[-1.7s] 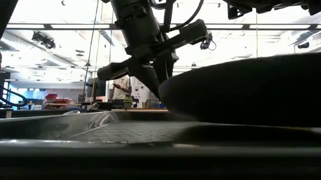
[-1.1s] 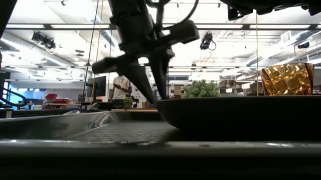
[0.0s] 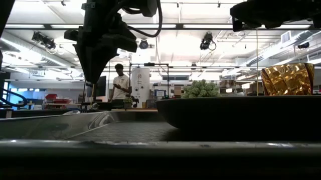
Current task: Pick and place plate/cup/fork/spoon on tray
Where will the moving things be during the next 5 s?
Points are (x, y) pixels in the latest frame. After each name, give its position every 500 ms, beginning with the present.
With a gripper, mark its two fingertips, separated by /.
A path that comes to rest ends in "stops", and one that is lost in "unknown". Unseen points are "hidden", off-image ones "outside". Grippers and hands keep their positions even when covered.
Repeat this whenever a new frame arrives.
robot's left gripper: (88, 82)/(92, 83) (76, 92)/(81, 95) (71, 98)/(74, 98) (70, 103)/(84, 103) (75, 106)/(87, 107) (71, 117)/(82, 118) (69, 120)/(80, 121) (71, 123)/(81, 124) (77, 124)/(78, 124) (108, 103)/(109, 103) (138, 78)/(139, 78)
robot's right gripper: (234, 13)/(233, 13) (241, 14)/(241, 14) (247, 9)/(246, 9) (247, 9)/(247, 10) (248, 9)/(247, 10) (248, 7)/(247, 8) (249, 5)/(249, 6) stops

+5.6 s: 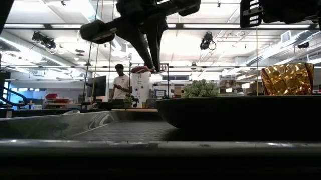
dark round plate: (247, 115) (247, 115) (253, 115) (260, 114) (262, 114) stops
fork with reddish handle: (147, 71) (137, 103) (148, 122) (166, 121) (172, 112) (165, 116) (172, 121) (179, 127) (181, 130) (176, 130) (172, 129)
robot's left gripper: (155, 73)/(157, 72) (147, 102)/(148, 102) (163, 117)/(165, 117) (167, 118)/(169, 118) (176, 108)/(178, 108) (160, 111)/(163, 110) (168, 128)/(171, 127) (176, 126)/(179, 126) (176, 126)/(180, 125) (158, 128)/(176, 124) (125, 100)/(141, 99)

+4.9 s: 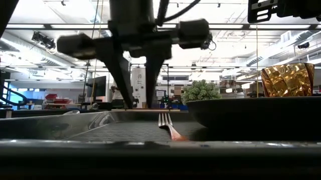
spoon with tan handle: (64, 115) (64, 115) (64, 115) (64, 115) (64, 115) (66, 115) (74, 113) (95, 93) (126, 76) (168, 67) (152, 85)
robot's left gripper: (133, 109)/(150, 108) (96, 89)/(106, 91) (71, 80)/(72, 80) (56, 102)/(59, 103) (50, 119)/(64, 121) (55, 123)/(62, 123) (65, 119)/(70, 119) (95, 98)/(100, 98) (129, 81)/(134, 79) (169, 75)/(175, 72) (146, 97)/(154, 96)

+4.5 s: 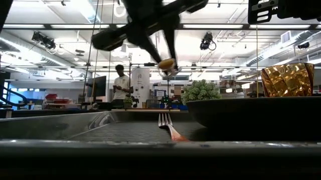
spoon with tan handle: (168, 67) (152, 85) (136, 102) (120, 118) (123, 126) (125, 128) (123, 128) stops
robot's left gripper: (169, 75)/(175, 72) (146, 97)/(154, 96) (135, 114)/(144, 113) (127, 119)/(136, 119) (125, 130)/(135, 130) (122, 131)/(145, 130) (116, 124)/(138, 123) (139, 87)/(157, 85) (222, 27)/(229, 25) (210, 46)/(211, 47) (193, 58)/(193, 58)
robot's right gripper: outside outside outside outside outside outside outside outside outside (234, 16)/(234, 16) (242, 29)/(242, 29)

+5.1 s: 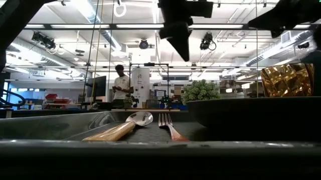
robot's left gripper: (188, 60)/(188, 60) (186, 45)/(186, 45) (179, 44)/(179, 44) (157, 24)/(157, 24) (125, 20)/(125, 20) (95, 4)/(94, 4) (76, 8)/(76, 8) (65, 2)/(65, 2) outside (45, 25)/(41, 23) (45, 25)/(41, 23)
robot's right gripper: (247, 26)/(247, 26) (266, 8)/(266, 8) (262, 15)/(262, 15) (260, 19)/(260, 19) (257, 24)/(257, 24) (256, 24)/(256, 24) (252, 41)/(252, 42) stops

